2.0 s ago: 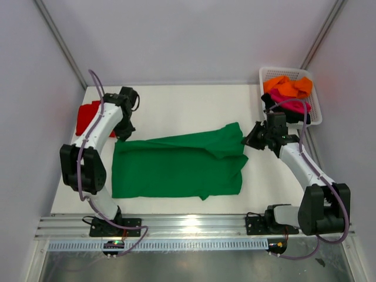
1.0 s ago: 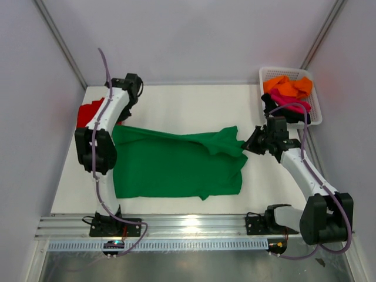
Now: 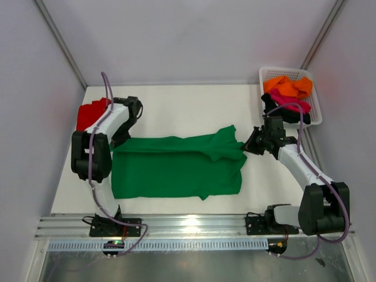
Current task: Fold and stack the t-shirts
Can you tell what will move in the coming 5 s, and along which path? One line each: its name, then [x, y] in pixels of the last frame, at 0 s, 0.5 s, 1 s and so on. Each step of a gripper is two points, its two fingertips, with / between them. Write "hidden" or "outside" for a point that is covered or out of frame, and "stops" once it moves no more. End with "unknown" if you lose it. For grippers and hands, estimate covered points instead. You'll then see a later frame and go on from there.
robot's left gripper: [112, 148]/[112, 148] [117, 162]/[117, 162] [115, 162]/[123, 160] [113, 156]/[127, 154] [124, 149]/[138, 144] [128, 143]/[143, 137] [126, 137]/[140, 130] [122, 133]/[137, 127] stops
robot's right gripper: [242, 148]/[242, 148] [243, 148]/[243, 148] [243, 145]/[249, 148] [243, 145]/[250, 148] [235, 132]/[241, 134] [223, 133]/[228, 136] [222, 132]/[227, 135] [230, 127]/[236, 130] [218, 121]/[225, 122] [214, 142]/[221, 143] [218, 143]/[225, 144]

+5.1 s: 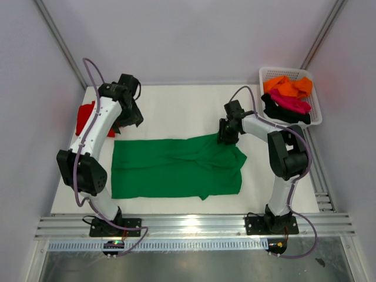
green t-shirt: [179, 166] [180, 166] [180, 166] [180, 166] [181, 165] [183, 163] [184, 161] stops
robot's left gripper: [121, 132]/[136, 126] [118, 132]/[134, 126] [117, 130]/[133, 124] [119, 131]/[135, 125] [119, 131]/[135, 125] [118, 131]/[134, 125] [117, 133]/[133, 126] [121, 143]/[136, 137] [123, 141]/[138, 135] [122, 137]/[136, 130] [129, 151]/[143, 144]
robot's right gripper: [219, 143]/[226, 144] [227, 136]/[234, 137] [231, 133]/[238, 134] [213, 140]/[220, 141] [213, 149]/[220, 150] [214, 141]/[221, 142] [231, 134]/[238, 136] [236, 129]/[243, 131] [217, 135]/[224, 136] [191, 155]/[198, 155] [201, 165]/[208, 165]

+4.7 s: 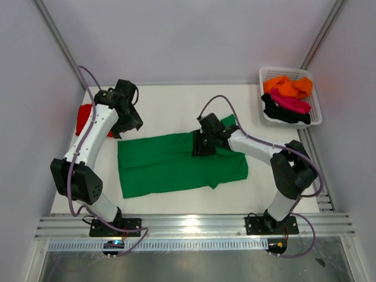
robot's left gripper: [122, 137]/[136, 130] [136, 161]/[149, 154] [142, 175]/[156, 169] [143, 172]/[157, 166] stops
robot's right gripper: [192, 156]/[199, 155] [204, 170]/[211, 170] [215, 180]/[222, 181] [236, 184]/[243, 188] [239, 178]/[247, 181] [235, 173]/[242, 175] [236, 169]/[236, 169] [241, 149]/[241, 149] [236, 154]/[244, 156] [237, 158]/[245, 160] [236, 176]/[244, 179]

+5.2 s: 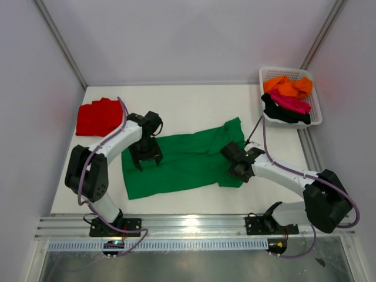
robot's left gripper: [142, 170]/[156, 165] [142, 169]/[156, 164] [142, 168]/[156, 164] [142, 169]/[156, 164] [143, 167]/[157, 163] [143, 167]/[157, 163] [137, 178]/[151, 172] [131, 194]/[140, 180] [130, 200]/[136, 185] [130, 206]/[137, 192] [130, 208]/[136, 196]
robot's right gripper: [234, 175]/[241, 178] [237, 181]/[244, 185] [235, 183]/[241, 187] [237, 184]/[237, 184] [240, 182]/[240, 182] [242, 178]/[242, 178] [245, 179]/[246, 179] [243, 181]/[244, 181] [240, 180]/[241, 180] stops

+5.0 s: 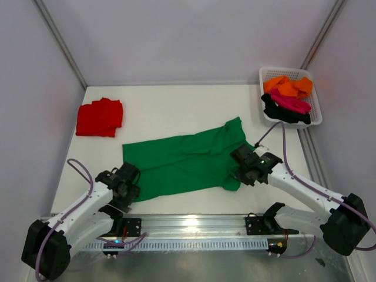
green t-shirt: [188, 163] [188, 163] [190, 158] [190, 150] [195, 146] [199, 144] stops
robot's left gripper: [130, 208]/[136, 196] [133, 200]/[134, 199] [132, 178]/[132, 177] [130, 163]/[131, 162] [126, 148]/[127, 147] [125, 142]/[125, 141] [124, 142]/[124, 141] [124, 142]/[125, 141] [125, 144]/[127, 143] [142, 152]/[144, 151] [141, 151]/[152, 147]
robot's right gripper: [239, 179]/[240, 179] [240, 179]/[240, 179] [239, 165]/[239, 165] [241, 147]/[242, 148] [247, 130]/[248, 131] [244, 115]/[244, 115] [239, 116]/[239, 116] [231, 115]/[238, 117] [233, 122]/[241, 124] [231, 125]/[240, 127] [232, 126]/[240, 128]

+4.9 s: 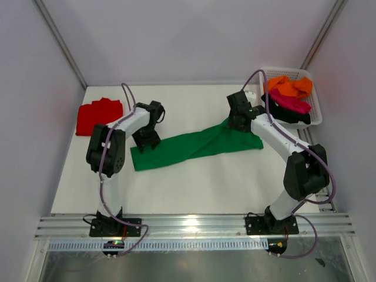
green t-shirt: [201, 144] [201, 144] [201, 144] [201, 144] [201, 144] [201, 144] [201, 144] [201, 144] [196, 143] [194, 143] [193, 143]
robot's left gripper: [141, 153]/[152, 148] [140, 146]/[151, 143] [140, 148]/[149, 145] [142, 148]/[148, 146] [141, 149]/[149, 146] [142, 148]/[149, 146] [147, 147]/[148, 147] [146, 147]/[146, 147] [133, 130]/[133, 130] [132, 151]/[132, 151] [131, 145]/[131, 145]
robot's right gripper: [232, 126]/[240, 128] [232, 127]/[241, 129] [233, 128]/[241, 130] [234, 128]/[242, 130] [235, 130]/[244, 132] [236, 131]/[245, 133] [237, 133]/[245, 134] [238, 137]/[246, 138] [237, 137]/[245, 139] [238, 140]/[247, 141] [240, 143]/[248, 145]

